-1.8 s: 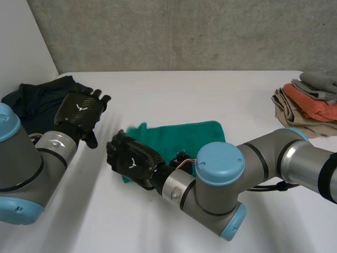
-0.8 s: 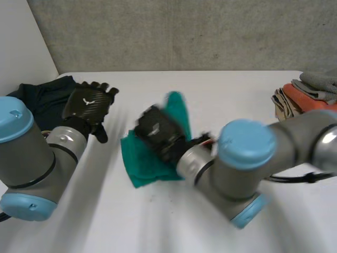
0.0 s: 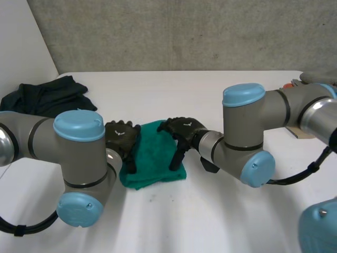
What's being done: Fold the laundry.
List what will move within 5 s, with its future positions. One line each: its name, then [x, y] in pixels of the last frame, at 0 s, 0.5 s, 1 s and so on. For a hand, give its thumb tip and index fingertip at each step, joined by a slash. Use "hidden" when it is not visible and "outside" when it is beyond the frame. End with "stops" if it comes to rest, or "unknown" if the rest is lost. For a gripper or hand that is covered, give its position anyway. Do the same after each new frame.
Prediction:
teal towel: [151, 154] [150, 154] [148, 153] [154, 141] [229, 64] [304, 53] [323, 79] [323, 82] stops
left robot hand: [132, 171]/[138, 128] [143, 152]/[166, 102] [152, 137]/[189, 81] [146, 132]/[183, 78] [140, 125]/[176, 69] [139, 124]/[175, 67] [141, 127]/[178, 70] [144, 129]/[181, 72] [136, 128]/[171, 74] [90, 117]/[110, 78] [43, 107]/[49, 81]
right robot hand: [173, 168]/[159, 129] [169, 179]/[150, 141] [163, 182]/[142, 148] [165, 154]/[150, 131] [248, 66]/[235, 51] outside outside outside outside outside [235, 156]/[213, 111]

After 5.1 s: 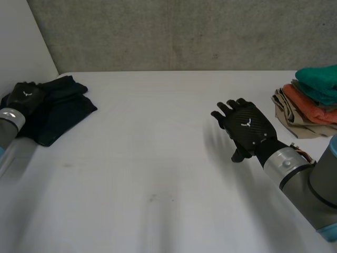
dark navy shorts: [50, 108] [73, 112] [169, 141] [169, 149] [170, 150] [170, 122] [170, 148] [168, 149] [169, 140] [172, 134] [170, 64]
left robot hand: [38, 108]/[42, 87] [63, 112]/[72, 88] [168, 136]/[188, 88] [154, 159]/[174, 115] [149, 161]/[161, 134] [113, 95]/[118, 69] [124, 133]/[124, 87] [108, 171]/[121, 129] [101, 173]/[117, 139] [104, 162]/[116, 141] [68, 33]/[79, 13]
right robot hand: [235, 159]/[213, 113] [241, 167]/[221, 121] [250, 162]/[234, 116] [232, 180]/[215, 134] [210, 188]/[199, 160] [246, 99]/[231, 72] [226, 103]/[211, 60] [243, 173]/[226, 137] [228, 167]/[214, 135] [220, 151]/[206, 129] [263, 18]/[252, 3]

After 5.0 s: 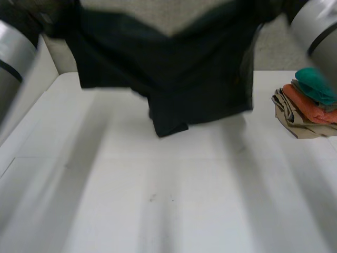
dark navy shorts: [170, 64] [159, 78] [175, 125] [176, 128] [176, 122] [177, 118] [177, 133] [178, 172] stops
left robot hand: [68, 33]/[79, 13] outside [109, 64]/[112, 23] [113, 141]/[123, 108] [119, 144]/[128, 116] [125, 142]/[134, 119] [119, 156]/[130, 133] [97, 204]/[114, 177] [110, 215]/[130, 177] [109, 213]/[129, 176] [103, 206]/[124, 172]
right robot hand: [263, 18]/[252, 3] outside [230, 85]/[223, 41] [239, 149]/[223, 115] [236, 151]/[220, 124] [233, 148]/[218, 125] [241, 159]/[226, 137] [266, 206]/[243, 182] [256, 179]/[238, 159] [253, 179]/[237, 159] [256, 183]/[239, 162]

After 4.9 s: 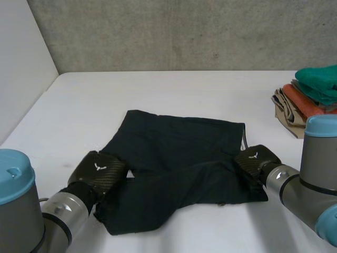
dark navy shorts: [176, 170] [178, 170] [180, 170] [186, 157] [193, 152] [193, 153] [210, 155] [190, 159] [178, 162] stops
left robot hand: [104, 208]/[125, 174] [97, 198]/[117, 162] [90, 188]/[109, 150] [118, 136]/[133, 111] [132, 116]/[146, 80] [128, 136]/[144, 91] [125, 142]/[140, 91] [113, 135]/[123, 82] [137, 147]/[146, 97] [155, 166]/[167, 122] [162, 158]/[187, 107]
right robot hand: [253, 184]/[237, 163] [270, 178]/[250, 154] [286, 171]/[262, 145] [271, 148]/[253, 129] [268, 149]/[252, 119] [267, 181]/[254, 147] [295, 161]/[281, 134] [197, 171]/[181, 148] [186, 163]/[168, 131] [213, 159]/[198, 121] [205, 185]/[188, 143]

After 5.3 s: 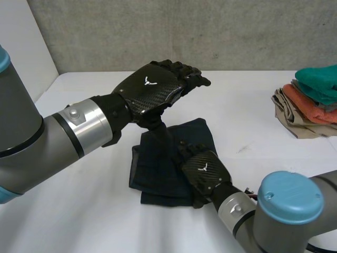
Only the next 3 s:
teal towel: [324, 84] [324, 84] [324, 84] [323, 86] [322, 94] [322, 100] [322, 105]
dark navy shorts: [177, 164] [174, 157] [229, 73] [285, 21] [320, 69] [320, 75] [318, 82]
left robot hand: [171, 145]/[208, 83] [171, 144]/[209, 83] [160, 133]/[197, 72] [152, 124]/[187, 64] [153, 126]/[189, 67] stops
right robot hand: [198, 205]/[175, 159] [195, 180]/[182, 150] [261, 87]/[246, 67] [313, 13]/[298, 1] outside outside outside

